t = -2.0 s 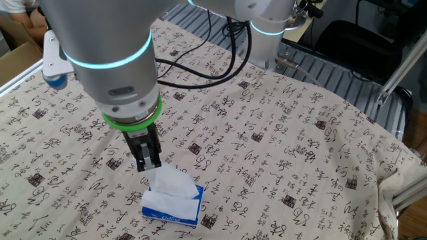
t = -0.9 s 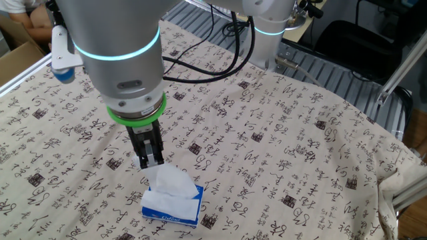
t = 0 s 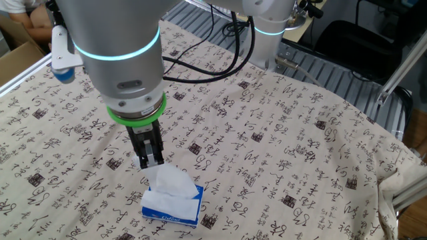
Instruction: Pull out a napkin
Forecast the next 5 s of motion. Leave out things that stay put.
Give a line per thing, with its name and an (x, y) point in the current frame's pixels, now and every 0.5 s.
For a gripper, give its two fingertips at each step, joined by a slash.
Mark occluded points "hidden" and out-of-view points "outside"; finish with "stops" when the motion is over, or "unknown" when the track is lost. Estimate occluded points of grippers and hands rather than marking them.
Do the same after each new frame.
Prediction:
white paper napkin: (169, 179) (166, 175) (163, 171) (158, 171) (147, 175) (134, 179) (122, 181) (109, 179) stops
gripper: (153, 164)/(153, 164) (154, 161)/(154, 161) (157, 155)/(157, 155) (157, 151)/(157, 151) (152, 151)/(152, 151) (134, 156)/(134, 156) (119, 159)/(119, 159) (106, 160)/(106, 160) (99, 160)/(99, 160) stops

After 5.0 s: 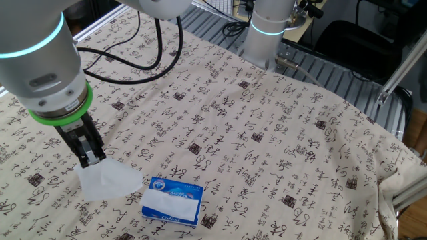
gripper: (98, 160)/(98, 160) (99, 159)/(99, 159) (98, 160)/(98, 160) (99, 160)/(99, 160) (98, 161)/(98, 161) (100, 159)/(100, 159) (98, 160)/(98, 160) (100, 159)/(100, 159) (88, 170)/(88, 170) (77, 172)/(77, 172) (73, 179)/(73, 179)

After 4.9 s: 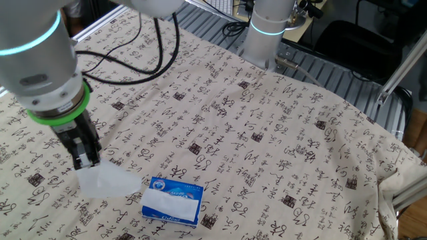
white paper napkin: (107, 179) (91, 189) (88, 191) (91, 213) (92, 219) stops
gripper: (82, 172)/(82, 172) (74, 175)/(74, 175) (73, 182)/(73, 182) (79, 187)/(79, 187) (79, 195)/(79, 195) (81, 199)/(81, 199) (85, 199)/(85, 199) (82, 203)/(82, 203) (86, 204)/(85, 195) (82, 210)/(79, 187) (80, 202)/(77, 179)

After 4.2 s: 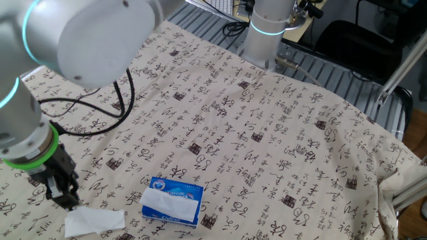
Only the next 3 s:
gripper: (80, 205)/(77, 181) (82, 190)/(79, 172) (84, 182)/(83, 177) (88, 175)/(88, 175) (85, 178)/(85, 178) stops

